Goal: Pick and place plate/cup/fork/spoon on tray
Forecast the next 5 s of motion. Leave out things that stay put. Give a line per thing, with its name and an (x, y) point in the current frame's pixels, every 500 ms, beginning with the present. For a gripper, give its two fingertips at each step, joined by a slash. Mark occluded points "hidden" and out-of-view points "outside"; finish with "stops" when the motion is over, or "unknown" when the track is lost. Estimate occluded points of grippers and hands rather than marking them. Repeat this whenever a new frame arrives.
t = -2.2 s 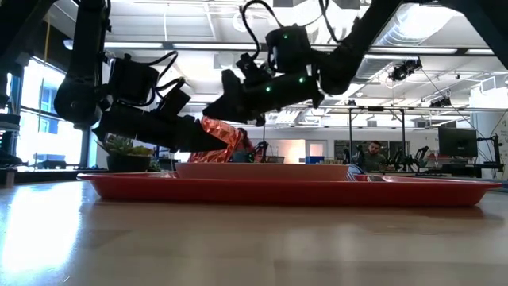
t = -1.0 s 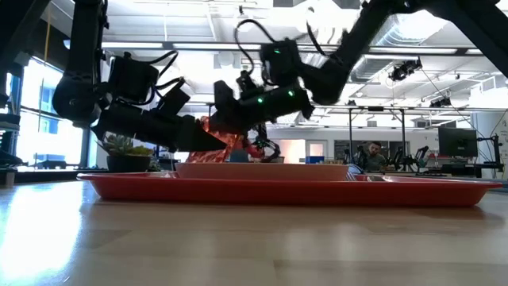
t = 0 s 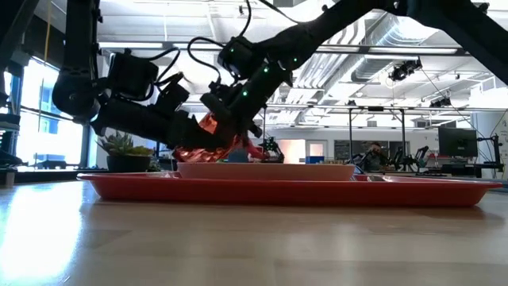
shiny copper textured cup: (205, 141) (204, 139) (204, 137) (203, 136) (201, 138) (200, 139) (202, 136) (205, 135) (230, 143) (204, 123) (210, 145)
robot's left gripper: (216, 142)/(223, 142) (221, 141)/(225, 140) (215, 141)/(219, 140) (212, 137)/(215, 137) (208, 139)/(213, 140) (207, 140)/(214, 140) (208, 135)/(215, 135) (209, 131)/(217, 129) (205, 140)/(214, 138) (176, 86)/(184, 76) (168, 76)/(177, 64)
robot's right gripper: (212, 152)/(214, 153) (219, 158)/(219, 158) (225, 148)/(225, 148) (213, 139)/(213, 139) (209, 120)/(213, 121) (201, 104)/(205, 107) (203, 108)/(208, 112) (211, 112)/(212, 112) (232, 124)/(232, 124) (206, 100)/(206, 100) (210, 125)/(210, 125)

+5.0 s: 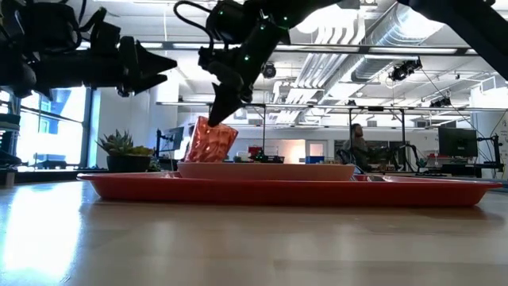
shiny copper textured cup: (210, 145) (211, 147) (201, 148) (195, 149) stops
robot's left gripper: (168, 76)/(177, 64) (168, 76)/(177, 64) (168, 78)/(177, 62) (176, 67)/(174, 55) (191, 56)/(191, 55) (175, 42)/(175, 42) (161, 52)/(161, 52) (144, 45)/(144, 45) (136, 50)/(136, 50) (137, 60)/(137, 60) (131, 43)/(131, 43)
robot's right gripper: (210, 125)/(210, 125) (211, 126)/(213, 126) (203, 111)/(208, 112) (238, 40)/(239, 41) (311, 51)/(311, 51) (368, 27)/(368, 27) (396, 30)/(396, 30) (401, 26)/(401, 26) (408, 19)/(408, 19) (403, 51)/(403, 51) (387, 85)/(387, 85)

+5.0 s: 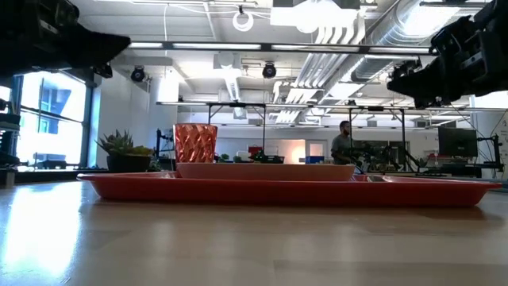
robot's left gripper: (131, 43)/(131, 43) (135, 42)/(135, 42) (134, 36)/(134, 36) (128, 12)/(128, 12) (130, 9)/(130, 9) (137, 28)/(137, 28) stops

